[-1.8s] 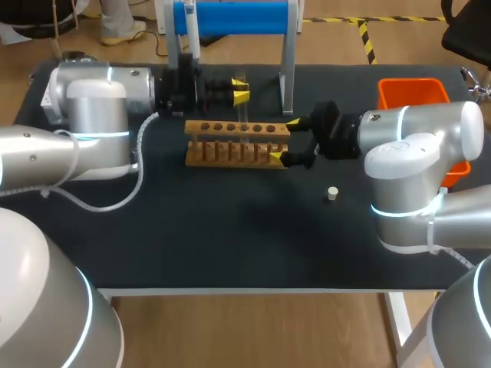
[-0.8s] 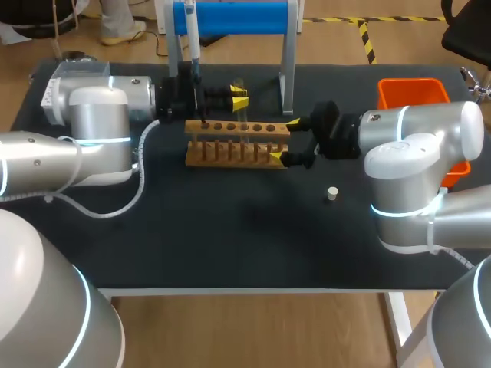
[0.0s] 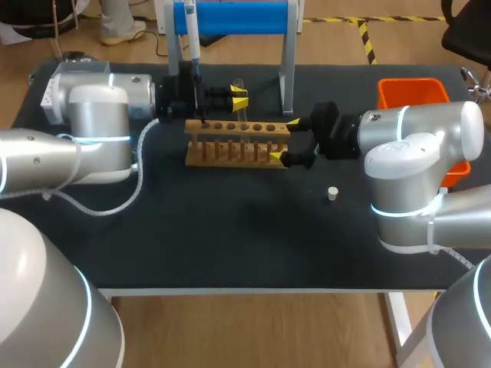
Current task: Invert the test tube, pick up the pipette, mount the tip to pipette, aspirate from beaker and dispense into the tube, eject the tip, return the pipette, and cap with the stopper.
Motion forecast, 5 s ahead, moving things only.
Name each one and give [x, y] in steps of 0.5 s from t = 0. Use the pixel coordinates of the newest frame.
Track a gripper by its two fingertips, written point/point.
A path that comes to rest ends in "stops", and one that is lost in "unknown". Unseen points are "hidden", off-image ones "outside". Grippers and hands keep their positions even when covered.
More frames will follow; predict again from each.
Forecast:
robot's left gripper: [247, 94]/[248, 99] [249, 92]/[250, 98] [248, 86]/[251, 103] [246, 83]/[250, 107] [234, 78]/[238, 101] [214, 83]/[221, 104] [169, 93]/[182, 115] [144, 97]/[163, 117] [52, 103]/[83, 114] [41, 97]/[77, 102] [48, 93]/[83, 96]

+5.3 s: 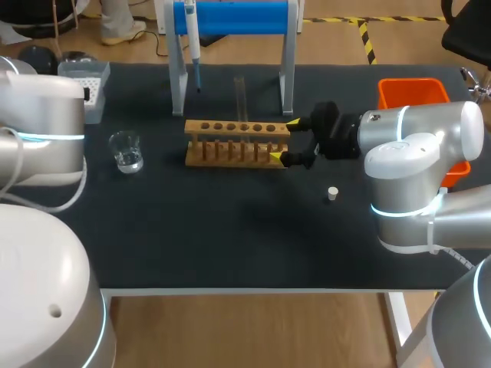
robot's left gripper: [50, 91]/[85, 93] [53, 94]/[87, 96] [44, 86]/[77, 89] [55, 80]/[80, 82] [62, 78]/[81, 79] [67, 77]/[81, 78] [69, 79]/[81, 79] stops

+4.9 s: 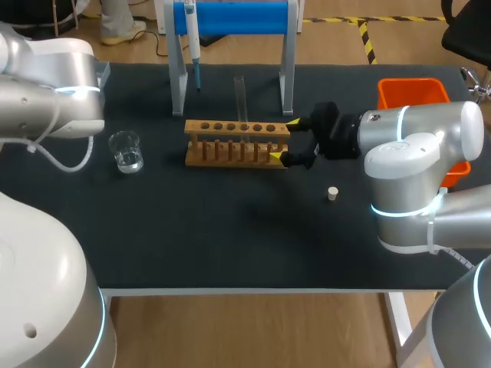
blue pipette tip: hidden hidden hidden hidden hidden hidden hidden [98, 57] [150, 57] [202, 71] [217, 79]
robot's left gripper: [71, 81]/[80, 81] [74, 81]/[78, 82] [75, 81]/[77, 81] [71, 73]/[74, 73] [66, 63]/[69, 63] [72, 47]/[75, 48] [92, 45]/[94, 46] [88, 44]/[91, 45] [155, 34]/[156, 36] [204, 57]/[205, 59] [223, 66]/[223, 68]

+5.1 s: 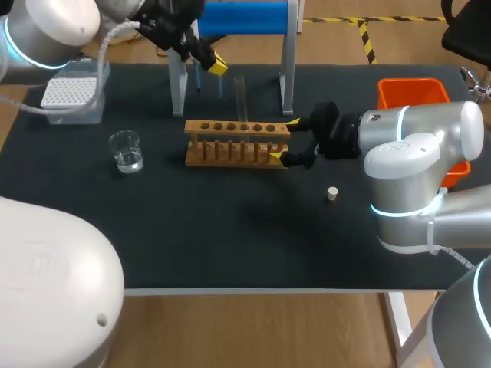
robot's right gripper: [270, 155]/[284, 129] [270, 155]/[284, 129] [270, 155]/[284, 129] [266, 146]/[277, 118] [277, 131]/[279, 99] [245, 114]/[245, 86] [228, 107]/[228, 80] [222, 101]/[223, 75] [217, 91]/[218, 78] [213, 89]/[214, 76] [213, 88]/[213, 76]

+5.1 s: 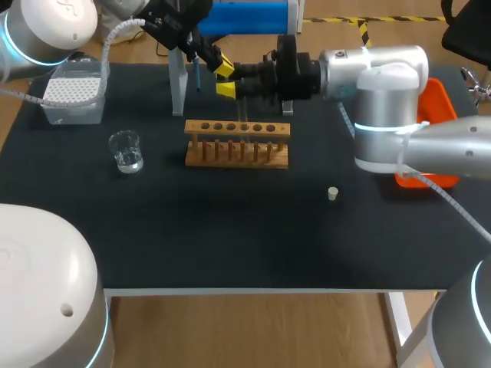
blue pipette tip: [226, 82] [226, 82] [241, 90] [278, 110] [315, 129] [330, 139] [340, 145] [350, 151] stops
robot's left gripper: [232, 70]/[232, 71] [231, 69]/[232, 71] [232, 69]/[232, 72] [230, 60]/[234, 80] [229, 59]/[234, 82] [229, 59]/[234, 82] [229, 59]/[234, 82] [208, 58]/[218, 78] [132, 55]/[155, 66] [137, 57]/[171, 57] [142, 55]/[181, 52]
robot's right gripper: [213, 87]/[213, 76] [213, 84]/[213, 81] [214, 83]/[214, 82] [243, 102]/[243, 101] [299, 128]/[299, 126] [339, 150]/[339, 148] stops

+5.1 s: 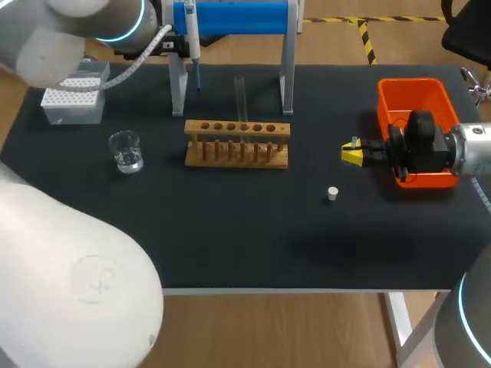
robot's left gripper: [143, 55]/[181, 53] [140, 53]/[179, 48] [147, 46]/[186, 43] [157, 41]/[195, 39] [166, 32]/[204, 31] [174, 30]/[210, 28] [175, 26]/[211, 25] [177, 21]/[213, 21] [177, 18]/[212, 18] stops

